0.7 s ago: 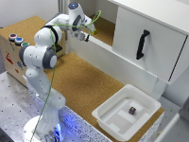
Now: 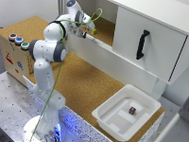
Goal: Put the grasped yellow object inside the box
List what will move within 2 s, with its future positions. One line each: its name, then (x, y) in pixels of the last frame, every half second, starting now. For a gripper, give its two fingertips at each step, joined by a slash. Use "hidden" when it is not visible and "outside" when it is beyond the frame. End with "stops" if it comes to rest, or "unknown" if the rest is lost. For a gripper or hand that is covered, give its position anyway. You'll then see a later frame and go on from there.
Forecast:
gripper: (91, 30)/(84, 27) (95, 30)/(88, 27) (96, 31)/(90, 28) (95, 30)/(93, 29) (92, 31)/(89, 30)

